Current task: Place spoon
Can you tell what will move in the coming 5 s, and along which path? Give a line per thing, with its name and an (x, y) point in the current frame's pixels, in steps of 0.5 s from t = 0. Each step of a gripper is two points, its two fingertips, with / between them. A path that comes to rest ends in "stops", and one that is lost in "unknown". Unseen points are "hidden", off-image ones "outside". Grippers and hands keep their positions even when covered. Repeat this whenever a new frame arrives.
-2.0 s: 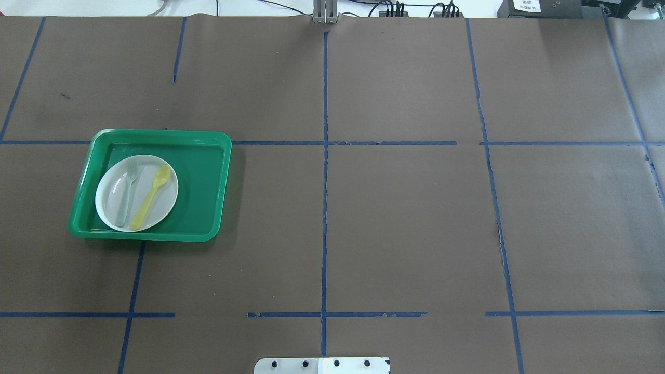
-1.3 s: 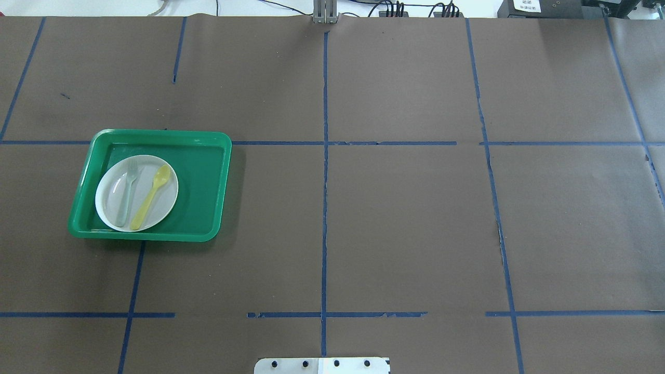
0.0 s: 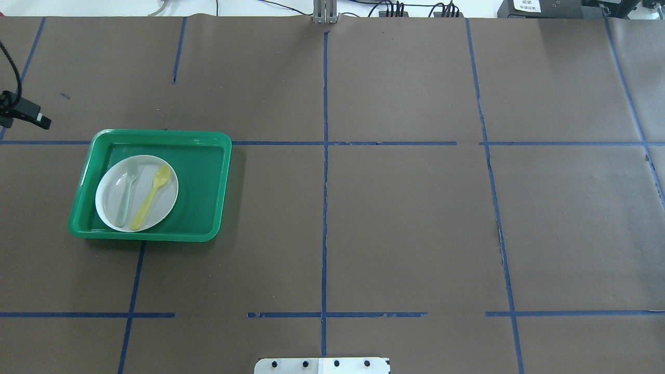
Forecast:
robot's left gripper: (12, 124)/(47, 126) (99, 145)/(132, 149) (127, 166)/(156, 173) (135, 179)/(162, 186) (138, 185)/(161, 191) (139, 188)/(160, 193) (141, 190)/(161, 195) (143, 194)/(162, 199) (149, 198)/(155, 200) (146, 199)/(152, 201) (151, 193)/(157, 194)

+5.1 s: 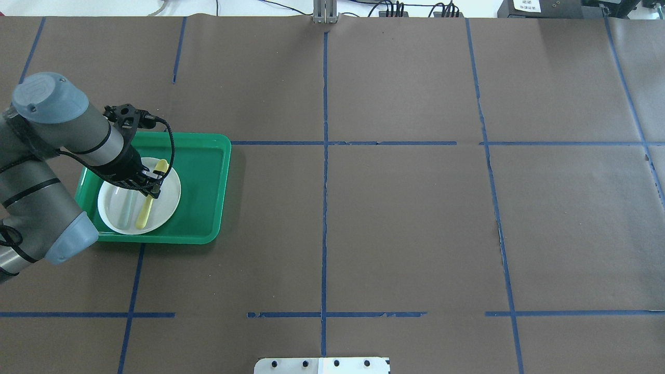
yellow plastic spoon: (152, 192) (185, 186) (193, 190) (197, 192) (201, 195) stops
robot's left gripper: (157, 191)/(163, 191) (183, 188)/(189, 188) (191, 193)/(197, 193) (195, 197)/(201, 197) (197, 197)/(203, 197) (188, 195)/(212, 195) (174, 155)/(201, 153) (96, 99)/(129, 98) outside outside outside

